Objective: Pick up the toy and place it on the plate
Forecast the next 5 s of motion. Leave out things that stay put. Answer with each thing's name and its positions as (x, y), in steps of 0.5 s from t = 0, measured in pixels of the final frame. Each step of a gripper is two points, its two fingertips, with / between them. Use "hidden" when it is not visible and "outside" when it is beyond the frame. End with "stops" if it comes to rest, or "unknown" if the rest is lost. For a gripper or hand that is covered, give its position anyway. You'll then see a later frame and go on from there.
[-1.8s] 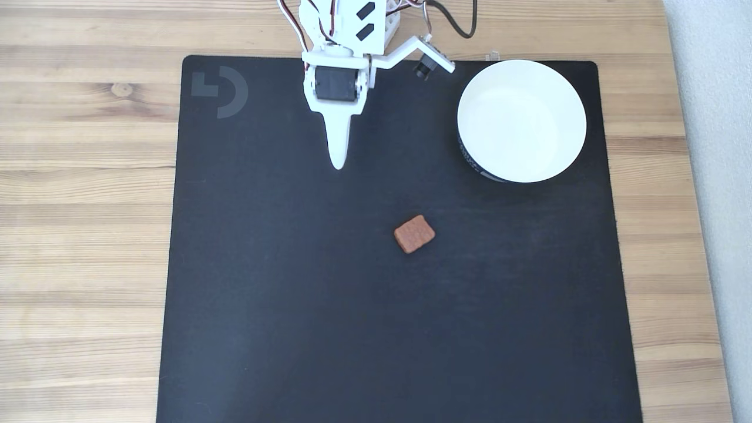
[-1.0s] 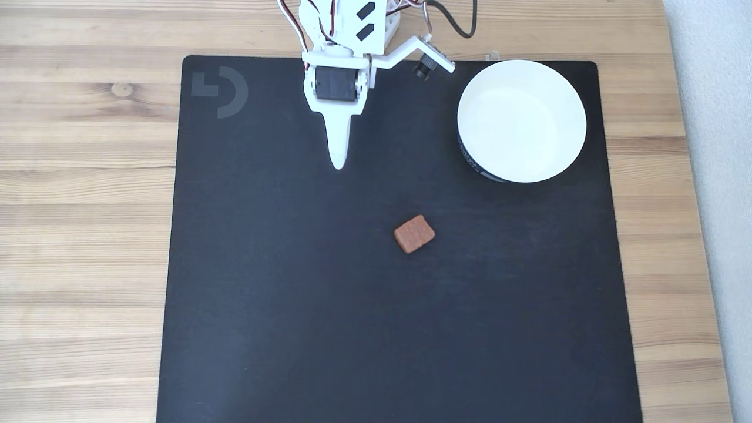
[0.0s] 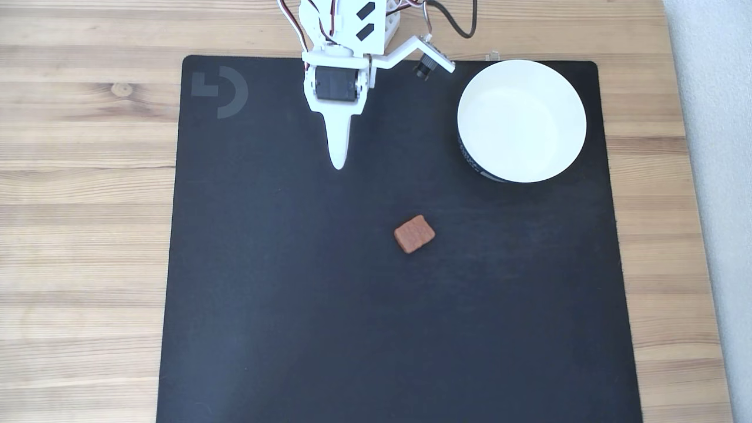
gripper: (338, 168)/(338, 168) (338, 168)/(338, 168) (338, 168)/(338, 168) (338, 159)/(338, 159) (361, 160)/(361, 160) (391, 198)/(391, 198) (433, 241)/(434, 242) (434, 244)/(434, 245) (432, 233)/(432, 233) (423, 217)/(431, 253) (421, 213)/(430, 261)

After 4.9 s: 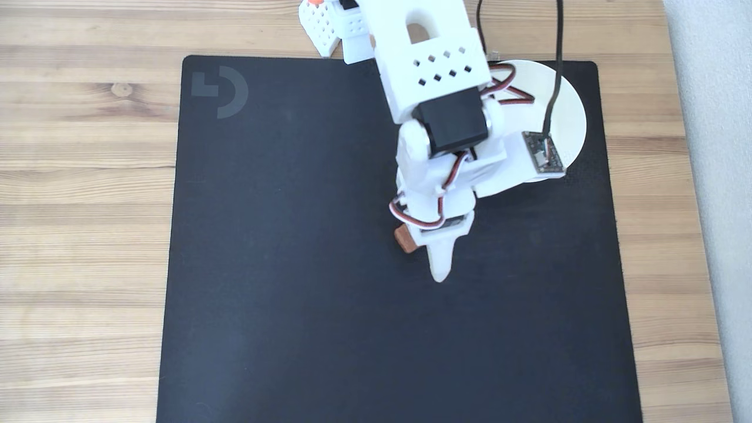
small brown toy block: (414, 234) (414, 234) (414, 234) (414, 234) (414, 234) hidden hidden hidden hidden hidden (570, 153)
gripper: (422, 213)/(431, 262) (418, 209)/(433, 256) (412, 203)/(435, 247) (404, 205)/(423, 245) (398, 208)/(415, 247) (396, 216)/(412, 253) (397, 218)/(411, 255) (400, 228)/(404, 238) (408, 229)/(412, 240) (486, 223)/(491, 234) (563, 151)/(570, 161)

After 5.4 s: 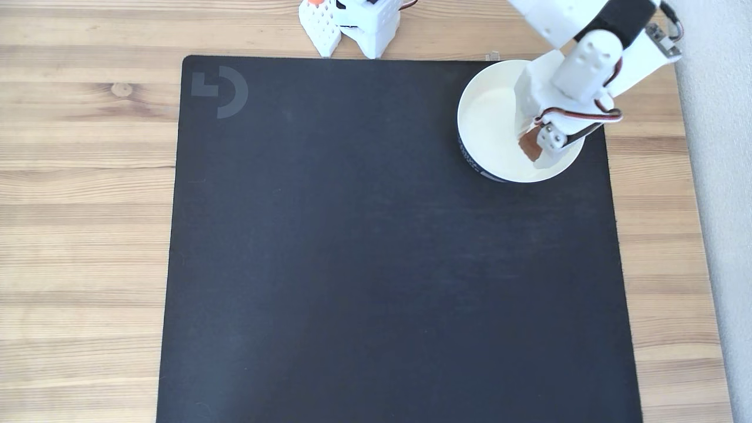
small brown toy block: (535, 143) (525, 156) (519, 160) stops
gripper: (528, 140)/(533, 149) (525, 140)/(537, 164) (529, 162)/(529, 164) (440, 198)/(440, 198) (349, 181)/(349, 181) (345, 170)/(345, 170) stops

